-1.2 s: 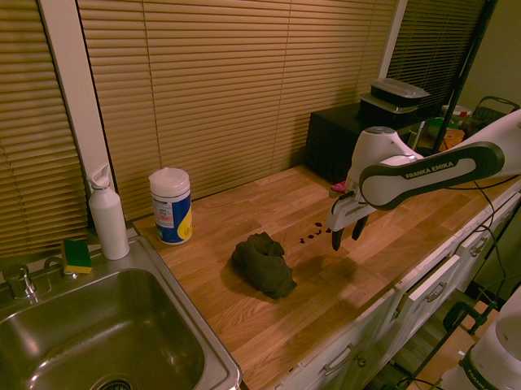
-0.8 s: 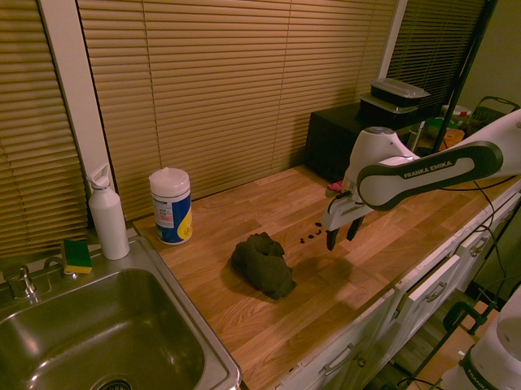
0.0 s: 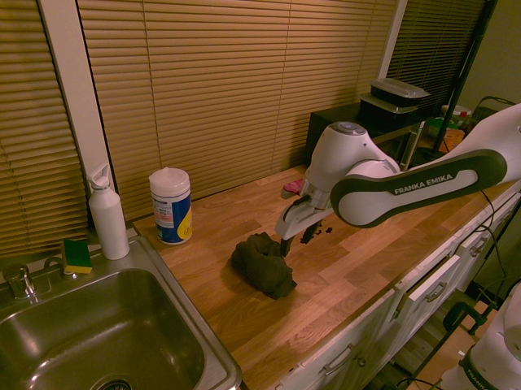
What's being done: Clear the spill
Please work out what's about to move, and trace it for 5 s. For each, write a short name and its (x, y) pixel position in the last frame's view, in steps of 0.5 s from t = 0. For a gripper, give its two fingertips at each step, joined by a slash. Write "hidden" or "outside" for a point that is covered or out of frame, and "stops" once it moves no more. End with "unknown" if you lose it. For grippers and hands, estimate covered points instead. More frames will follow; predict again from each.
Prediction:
dark green towel: (264, 265) (264, 265) (264, 265) (264, 265) (266, 265) (278, 259) (297, 249) (317, 237) (340, 225) (350, 221) (334, 234)
gripper: (306, 239)/(285, 251) (279, 241)/(256, 255) (267, 242)/(242, 255) (265, 245)/(240, 257) (263, 247)/(247, 254) (271, 238)/(266, 240) (298, 227)/(294, 229) (324, 215)/(319, 216) (346, 205)/(342, 206) (364, 198)/(360, 198) (342, 207)/(338, 208)

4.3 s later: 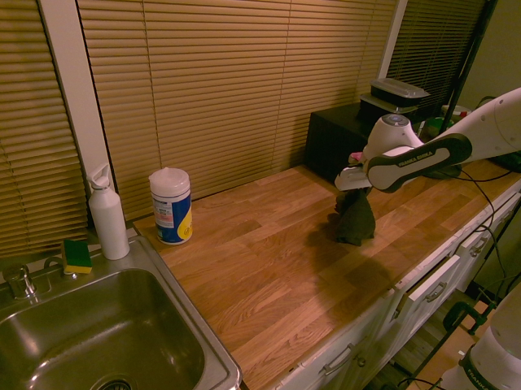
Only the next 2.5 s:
dark green towel: (355, 217) (339, 230) (323, 242) (306, 255) (282, 267) (266, 275)
gripper: (361, 199)/(357, 200) (352, 200)/(348, 201) (325, 217)/(321, 218) (301, 234)/(296, 236) (272, 249)/(267, 251) (250, 260)/(245, 262)

